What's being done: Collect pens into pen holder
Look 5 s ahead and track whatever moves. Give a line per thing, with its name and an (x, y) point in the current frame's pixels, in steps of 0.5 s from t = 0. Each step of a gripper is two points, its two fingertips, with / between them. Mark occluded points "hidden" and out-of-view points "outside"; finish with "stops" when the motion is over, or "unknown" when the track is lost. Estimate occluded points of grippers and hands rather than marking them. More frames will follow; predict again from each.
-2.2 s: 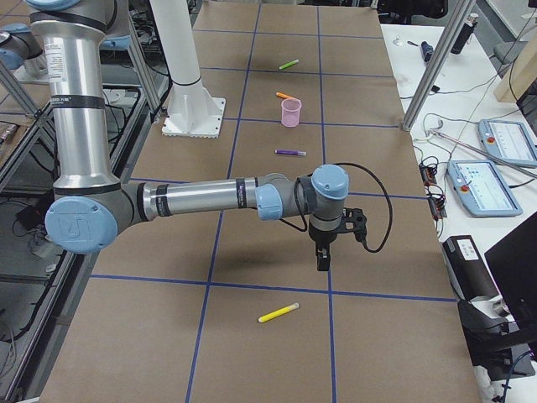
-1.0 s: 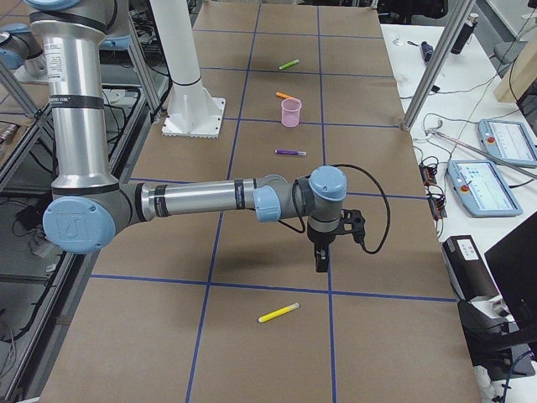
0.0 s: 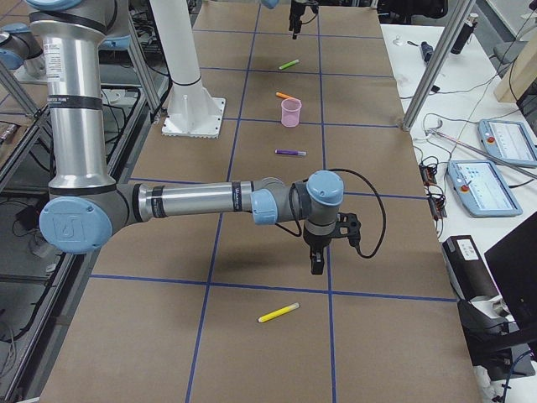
green pen: (289, 65) (289, 65) (289, 65) (289, 65) (288, 64) (288, 64) (287, 65) (288, 69) (293, 80) (297, 92) (294, 106)
robot's left gripper: (292, 32)/(295, 39) (291, 49)/(295, 58) (289, 57)/(294, 65) (289, 59)/(294, 66) (290, 62)/(293, 66) (291, 64)/(292, 65) (290, 62)/(290, 63) (293, 68)/(292, 69) (299, 83)/(297, 84) (305, 94)/(303, 96) (304, 98)/(302, 100)
robot's right gripper: (313, 245)/(315, 272) (313, 242)/(316, 268) (312, 241)/(316, 266) (312, 241)/(315, 266) (312, 241)/(315, 266) (312, 240)/(315, 266) (314, 235)/(319, 260) (315, 232)/(321, 257) stops

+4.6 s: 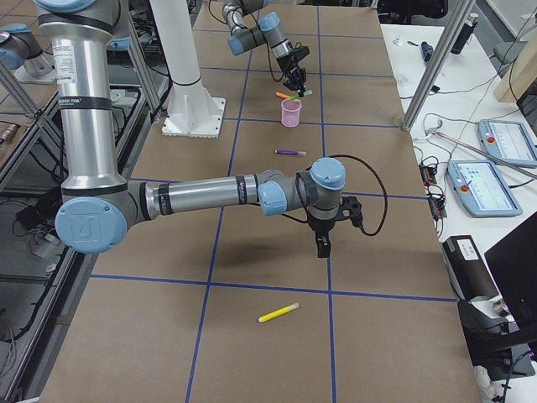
green pen: (299, 96) (292, 110) stops
robot's left gripper: (305, 95)/(303, 97) (305, 97)/(301, 101) (308, 77)/(298, 87) (315, 56)/(308, 66) (325, 36)/(318, 45) (328, 31)/(321, 40) stops
robot's right gripper: (316, 231)/(321, 256) (316, 228)/(322, 252) (313, 233)/(318, 258) (303, 271)/(312, 297) (287, 295)/(297, 323) (282, 300)/(290, 328) (281, 298)/(288, 324) (285, 297)/(292, 319) (285, 300)/(292, 319) (284, 303)/(289, 319) (284, 308)/(287, 315)

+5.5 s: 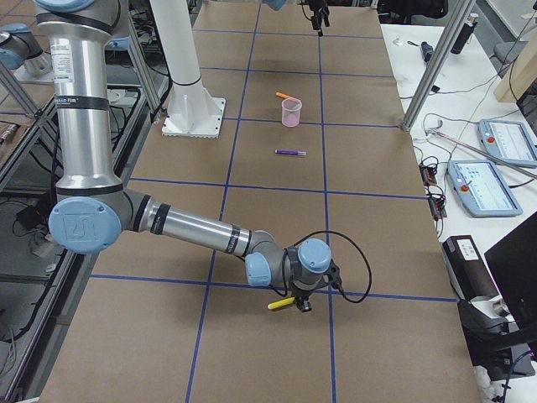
yellow pen: (288, 301) (306, 229) (325, 158) (318, 113) (307, 98) (299, 96) (292, 107) hidden hidden hidden hidden
robot's left gripper: (328, 28)/(322, 37) (328, 25)/(322, 33) (328, 26)/(323, 34) (329, 26)/(324, 34) (330, 26)/(325, 34) (330, 26)/(325, 34) (330, 26)/(325, 35) (326, 42)/(322, 48) (305, 70)/(299, 76) (298, 87)/(289, 94) (299, 94)/(291, 101)
robot's right gripper: (295, 296)/(297, 301) (329, 237)/(330, 242) (339, 156)/(339, 160) (324, 104)/(323, 107) (307, 94)/(306, 98) (304, 93)/(304, 96) (301, 92)/(300, 100) (306, 90)/(303, 108) (317, 123)/(315, 141) (316, 144)/(315, 163) (315, 147)/(314, 166)

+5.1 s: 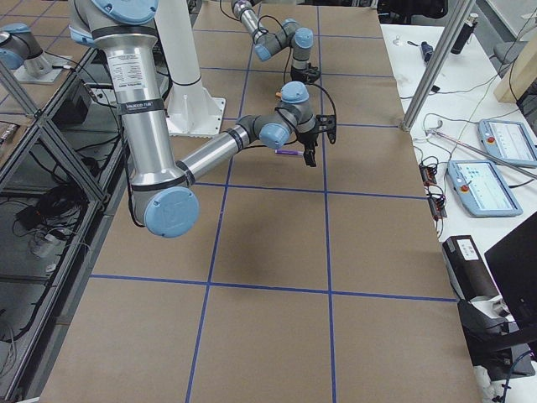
robot's left gripper: (299, 94)/(291, 101) (298, 96)/(291, 102) (296, 97)/(290, 102) (295, 98)/(291, 102) (295, 98)/(293, 99) (305, 83)/(303, 85) (306, 83)/(304, 85) (303, 91)/(300, 93) (304, 92)/(300, 97) (312, 76)/(303, 86) (321, 59)/(317, 68)
robot's right gripper: (315, 147)/(314, 166) (316, 147)/(314, 166) (316, 146)/(314, 165) (316, 146)/(314, 165) (316, 146)/(314, 165) (316, 144)/(315, 163) (317, 142)/(315, 161) (317, 142)/(316, 161) (317, 142)/(315, 161) (310, 134)/(309, 152) (304, 134)/(301, 150)

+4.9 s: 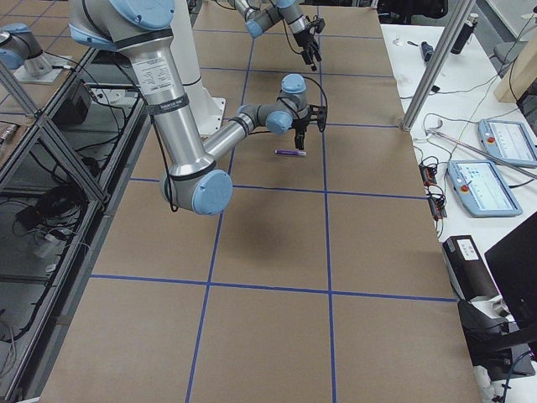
purple pen: (290, 153) (290, 153) (290, 153) (290, 153) (291, 151) (292, 147) (293, 143) (297, 122) (302, 101) (299, 104) (296, 107)
robot's left gripper: (321, 62)/(316, 71) (322, 54)/(318, 63) stops
robot's right gripper: (304, 133)/(301, 150) (302, 139)/(301, 154) (301, 146)/(299, 158) (299, 149)/(297, 159) (296, 150)/(295, 158) (295, 152)/(294, 155) (296, 146)/(296, 149) (307, 121)/(306, 124) (306, 99)/(305, 102) (305, 91)/(304, 94) (302, 91)/(301, 94)

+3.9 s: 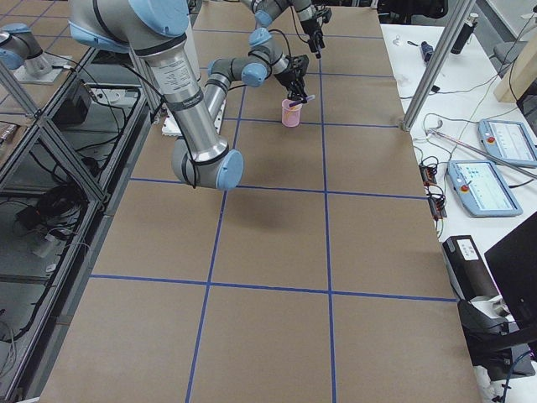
purple pen: (302, 101) (299, 104) (297, 107) (294, 110) stops
robot's left gripper: (324, 49)/(320, 59) (323, 50)/(319, 59) (322, 50)/(319, 60) (322, 50)/(319, 60) (324, 43)/(320, 52) (323, 21)/(318, 29) (317, 6)/(312, 14) outside/(310, 4) outside/(305, 3) outside outside
robot's right gripper: (306, 101)/(305, 104) (305, 91)/(304, 94) (302, 91)/(301, 94) (302, 87)/(299, 96) (306, 89)/(303, 105) (325, 135)/(325, 152) (336, 203)/(340, 227) (328, 257)/(333, 285) (325, 262)/(329, 291) (321, 264)/(324, 293) (327, 251)/(331, 279)

